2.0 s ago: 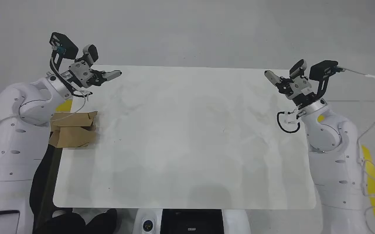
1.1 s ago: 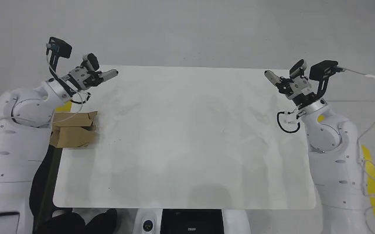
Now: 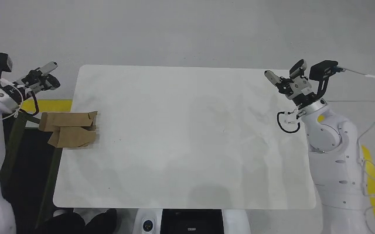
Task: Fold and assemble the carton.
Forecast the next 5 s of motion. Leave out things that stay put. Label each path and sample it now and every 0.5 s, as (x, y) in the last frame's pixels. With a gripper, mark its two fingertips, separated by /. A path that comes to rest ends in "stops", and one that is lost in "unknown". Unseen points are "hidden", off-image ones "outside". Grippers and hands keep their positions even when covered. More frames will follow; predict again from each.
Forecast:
brown cardboard carton: (71, 129) (71, 129) (71, 129) (71, 129) (71, 129) (75, 113) (80, 87) (120, 76) (146, 92) (154, 102) (162, 110)
robot's left gripper: (56, 80)/(54, 64) (34, 94)/(41, 76) (28, 114)/(42, 94) (39, 128)/(50, 108) (48, 127)/(55, 111) (52, 108)/(52, 108) (52, 71)/(52, 71) (96, 53)/(96, 53) (131, 63)/(131, 63) (145, 73)/(145, 73) (167, 88)/(167, 88)

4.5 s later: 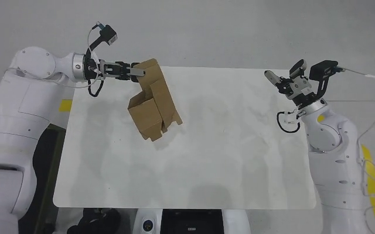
brown cardboard carton: (154, 102) (162, 110) (171, 118) (174, 121) (178, 125) (179, 126) (179, 125) (180, 123) (186, 104) (188, 91) (188, 89)
robot's left gripper: (145, 73)/(145, 73) (167, 88)/(167, 88) (171, 95)/(171, 95) (171, 95)/(171, 95) (174, 97)/(174, 97) (177, 100)/(177, 100) (176, 97)/(176, 97) (173, 92)/(175, 93) (162, 85)/(164, 89) (166, 93)/(170, 99) (171, 97)/(174, 99)
robot's right gripper: (265, 73)/(294, 61) (265, 73)/(294, 61) (249, 83)/(268, 72) (217, 98)/(225, 85) (201, 106)/(204, 92) (187, 113)/(187, 105) (179, 115)/(179, 113) (180, 115)/(180, 114) (193, 93)/(193, 93) (196, 79)/(196, 79) (195, 79)/(195, 79)

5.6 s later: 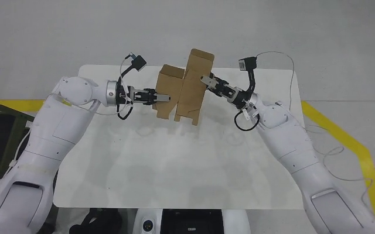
brown cardboard carton: (185, 89) (178, 107) (183, 132) (184, 140) (185, 141) (189, 128) (186, 103) (187, 95) stops
robot's left gripper: (170, 99)/(170, 99) (164, 116)/(164, 116) (168, 137)/(168, 137) (169, 142)/(169, 142) (169, 142)/(169, 142) (161, 120)/(162, 119) (160, 99)/(160, 90) (159, 97)/(154, 82) (157, 92)/(149, 76) (158, 92)/(156, 76) (161, 90)/(163, 81)
robot's right gripper: (203, 78)/(201, 77) (223, 100)/(218, 97) (225, 121)/(216, 118) (213, 125)/(207, 123) (205, 128)/(205, 128) (209, 119)/(209, 119) (206, 99)/(206, 99) (206, 94)/(206, 94) (204, 93)/(204, 93) stops

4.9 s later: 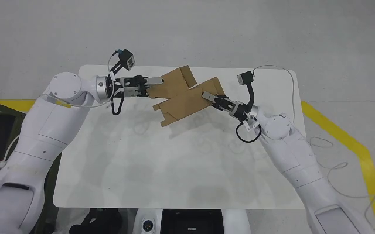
brown cardboard carton: (184, 95) (184, 95) (185, 95) (177, 103) (179, 113) (181, 115) (180, 116) (179, 116) (178, 115) (180, 116) (185, 115)
robot's left gripper: (161, 90)/(162, 80) (163, 91)/(164, 87) (163, 89)/(163, 89) (164, 95)/(164, 95) (170, 111)/(170, 111) stops
robot's right gripper: (202, 93)/(202, 93) (203, 93)/(203, 93) (202, 94)/(202, 94) (225, 99)/(223, 96) (209, 113)/(202, 107) (199, 109)/(198, 106) (196, 110)/(195, 108) (192, 111)/(191, 109) stops

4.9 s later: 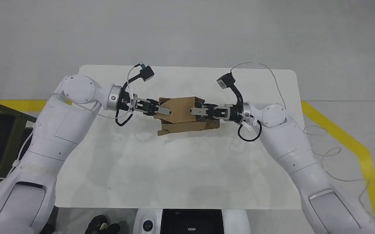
robot's left gripper: (171, 113)/(171, 113) (174, 112)/(174, 112) (173, 112)/(173, 112) (173, 112)/(173, 112) (173, 114)/(173, 114) (173, 115)/(175, 116) (167, 111)/(166, 105) (169, 114)/(161, 101) (173, 116)/(170, 106) (172, 113)/(170, 105) (168, 109)/(168, 101)
robot's right gripper: (191, 111)/(190, 110) (190, 110)/(189, 109) (191, 109)/(189, 108) (188, 112)/(186, 111) (185, 113)/(185, 112) (184, 113)/(184, 113) (183, 110)/(183, 110) (180, 110)/(180, 110) (176, 112)/(176, 112) (178, 111)/(178, 111) (182, 113)/(182, 113)

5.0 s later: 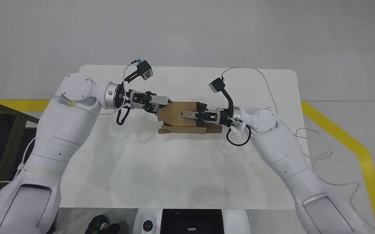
brown cardboard carton: (186, 118) (183, 123) (184, 117) (187, 105) (186, 98) (186, 95) (188, 104) (191, 107) (192, 106) (190, 103) (187, 105)
robot's left gripper: (168, 109)/(168, 101) (168, 111)/(169, 102) (167, 108)/(169, 101) (168, 111)/(169, 104) (169, 112)/(171, 106) (169, 111)/(171, 104) (159, 99)/(164, 93) (150, 93)/(164, 93) (149, 94)/(166, 95) (150, 98)/(166, 101) (157, 101)/(171, 106)
robot's right gripper: (182, 113)/(182, 113) (177, 121)/(177, 121) (181, 113)/(181, 113) (186, 100)/(186, 100) (183, 94)/(183, 94) (180, 96)/(180, 96) (186, 100)/(186, 100) (191, 103)/(190, 103) (192, 102)/(191, 102) (191, 99)/(191, 99) (186, 102)/(185, 102)

